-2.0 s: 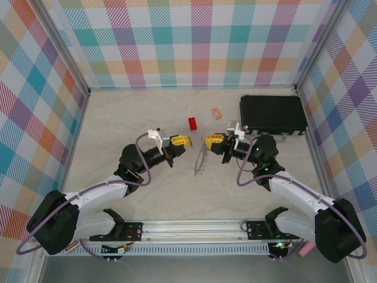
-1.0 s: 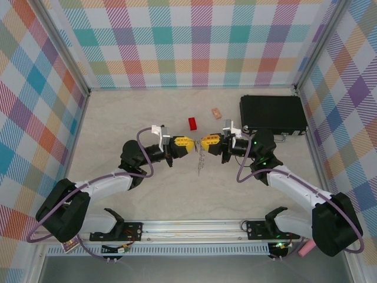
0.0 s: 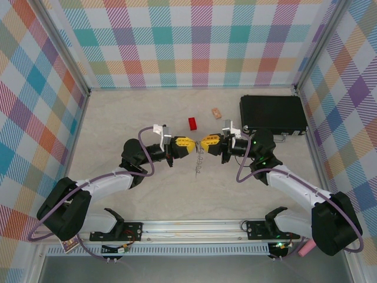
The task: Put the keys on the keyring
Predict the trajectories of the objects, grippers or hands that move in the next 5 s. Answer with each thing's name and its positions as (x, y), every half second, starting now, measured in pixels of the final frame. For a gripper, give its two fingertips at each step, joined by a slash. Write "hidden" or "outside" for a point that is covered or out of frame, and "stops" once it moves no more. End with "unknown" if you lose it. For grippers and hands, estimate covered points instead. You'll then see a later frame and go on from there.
large metal keyring with small rings: (199, 160) (200, 162) (199, 165) (198, 168) stops
small key: (196, 147) (194, 148) (192, 152) (191, 157) stops
robot's left gripper: (194, 142)/(194, 143) (193, 144)/(193, 144) (191, 148)/(191, 148) (189, 153)/(189, 153) stops
robot's right gripper: (202, 142)/(202, 142) (202, 144)/(202, 144) (200, 150)/(200, 150) (198, 152)/(198, 152) stops

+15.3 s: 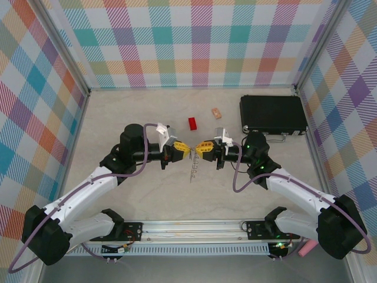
robot's left gripper: (189, 149)/(189, 149) (189, 148)/(189, 148) (189, 148)/(189, 148) (189, 148)/(189, 148) (189, 149)/(189, 149) (189, 148)/(189, 148) (188, 147)/(188, 147) (189, 149)/(189, 149) (189, 148)/(189, 148) (186, 146)/(186, 146) (176, 148)/(176, 148)

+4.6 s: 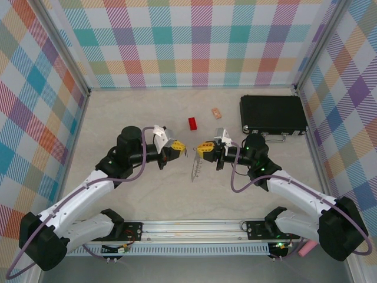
robot's left gripper: (184, 147)/(184, 147) (176, 149)/(176, 149) (185, 156)/(185, 156) (187, 155)/(187, 155) (189, 154)/(189, 154) (189, 154)/(189, 154) (190, 155)/(190, 155) (189, 152)/(189, 152) (188, 155)/(188, 155) stops
robot's right gripper: (198, 149)/(198, 149) (197, 152)/(197, 152) (196, 153)/(197, 153) (195, 155)/(196, 155) stops

